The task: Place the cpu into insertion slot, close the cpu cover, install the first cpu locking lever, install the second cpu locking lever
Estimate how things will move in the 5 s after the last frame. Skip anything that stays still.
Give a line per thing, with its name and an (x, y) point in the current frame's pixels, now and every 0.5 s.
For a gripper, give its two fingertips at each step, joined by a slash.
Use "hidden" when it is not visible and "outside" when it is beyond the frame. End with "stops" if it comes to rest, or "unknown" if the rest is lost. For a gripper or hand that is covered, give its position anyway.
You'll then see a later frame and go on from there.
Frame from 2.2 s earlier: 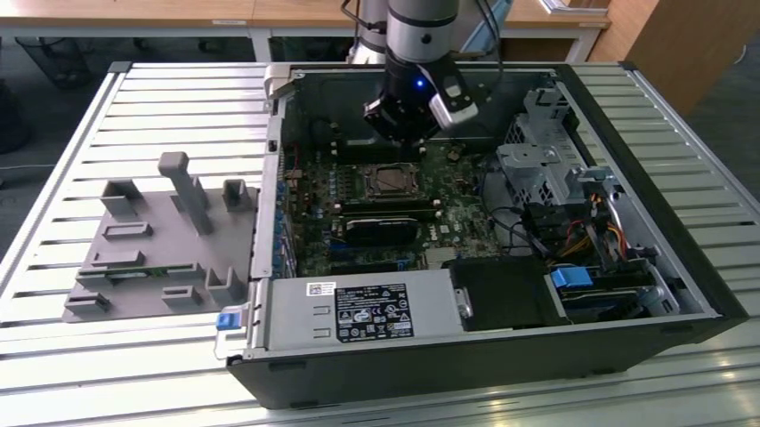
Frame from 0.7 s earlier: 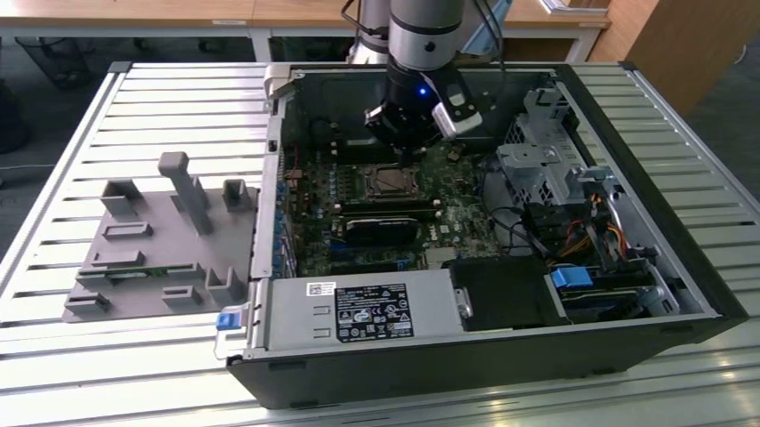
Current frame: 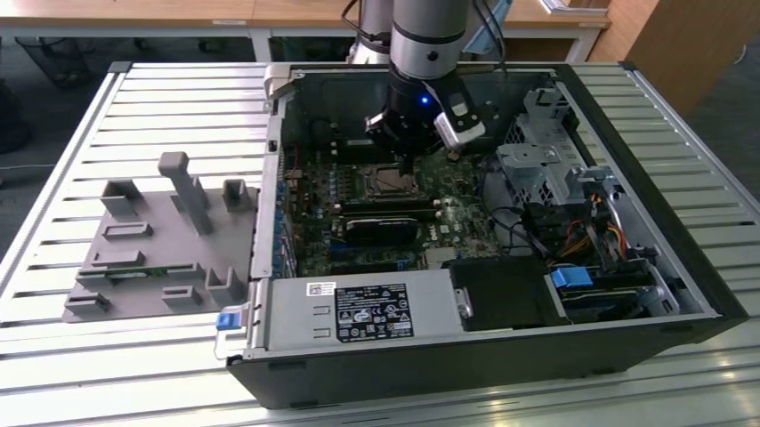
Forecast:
gripper: (406, 179)/(405, 179) (406, 183)/(406, 183) (406, 188)/(406, 188) (405, 192)/(404, 192) (398, 193)/(398, 193) (392, 195)/(392, 195) (391, 194)/(391, 194) (389, 196)/(389, 196) (383, 197)/(383, 197) stops

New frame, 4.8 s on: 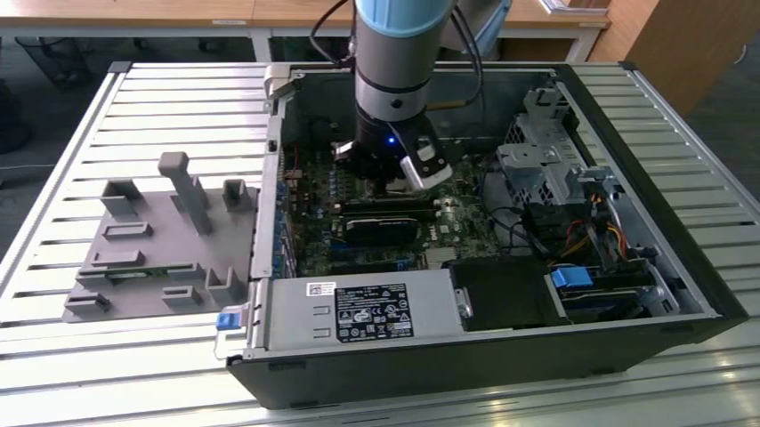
gripper: (380, 198)/(379, 198) (376, 200)/(375, 200) (375, 200)/(374, 200) (374, 202)/(374, 202) (372, 203)/(371, 203) (370, 202)/(370, 202) stops

